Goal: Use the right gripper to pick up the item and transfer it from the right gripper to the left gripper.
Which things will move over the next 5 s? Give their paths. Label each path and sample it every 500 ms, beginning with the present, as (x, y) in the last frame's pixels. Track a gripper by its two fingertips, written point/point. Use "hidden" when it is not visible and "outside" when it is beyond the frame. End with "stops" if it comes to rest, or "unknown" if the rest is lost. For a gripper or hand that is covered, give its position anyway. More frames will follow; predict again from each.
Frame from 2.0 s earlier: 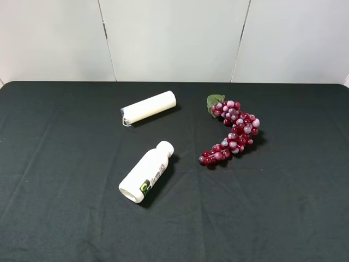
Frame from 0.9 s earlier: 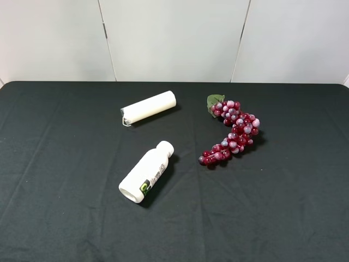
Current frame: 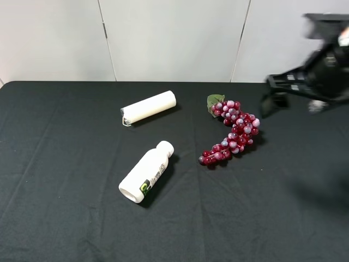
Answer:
bunch of red grapes with green leaf: (232, 131) (232, 131) (232, 131) (230, 132) (229, 130) (239, 114) (244, 98) (250, 77) (261, 56) (259, 67) (251, 68)
right gripper: (263, 116)/(312, 112) (222, 124)/(266, 127) (215, 142)/(254, 142) (222, 146)/(241, 147) (225, 141)/(236, 141) (234, 110)/(244, 109) (236, 86)/(247, 84) (239, 60)/(251, 59) (246, 38)/(257, 39) (245, 53)/(255, 55) (238, 56)/(248, 58)

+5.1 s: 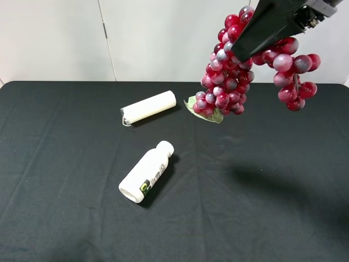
bunch of red grapes with green leaf: (249, 68) (247, 68) (246, 68) (247, 67) (248, 63) (242, 57) (238, 57) (232, 63) (225, 70) (222, 80) (222, 80)
left gripper: outside (21, 81)/(60, 124) (104, 65)/(142, 106) (161, 69)/(199, 112) (182, 60)/(219, 97) (201, 63)/(230, 95) (216, 66)/(231, 80) (220, 66)/(231, 77) stops
right gripper: (236, 57)/(246, 58) (234, 57)/(244, 58) (234, 57)/(244, 58) (233, 56)/(243, 58) (231, 55)/(240, 57) (220, 41)/(229, 44) (220, 36)/(230, 41) (228, 46)/(249, 45) (246, 52)/(288, 42) (289, 41)/(333, 33) (326, 104)/(348, 98)

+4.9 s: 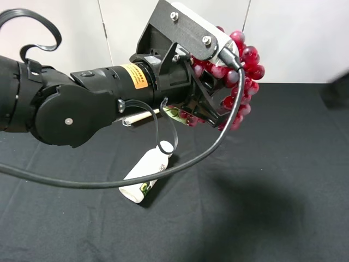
bunch of red grapes with green leaf: (222, 80) (222, 80) (222, 80) (219, 85) (207, 107) (188, 96) (117, 62) (51, 64) (32, 80) (42, 113) (47, 118)
left gripper: (219, 68)/(230, 79) (219, 68)/(230, 79) (219, 68)/(230, 79) (217, 73)/(228, 84) (209, 98)/(219, 109) (185, 106)/(194, 118) (119, 71)/(130, 79) (45, 76)/(56, 81) (19, 91)/(30, 96) (38, 120)/(47, 125) (46, 125)/(56, 129)

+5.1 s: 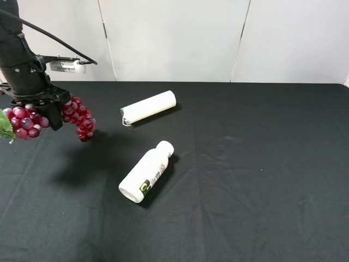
bunch of red grapes with green leaf: (48, 118) (69, 146) stops
left gripper: (47, 126)/(57, 129) (33, 125)/(64, 131) (35, 124)/(66, 129) (35, 122)/(69, 128) (45, 121)/(81, 124) (45, 121)/(80, 124) (45, 121)/(80, 124) (45, 120)/(80, 123) (44, 117)/(81, 120) outside outside

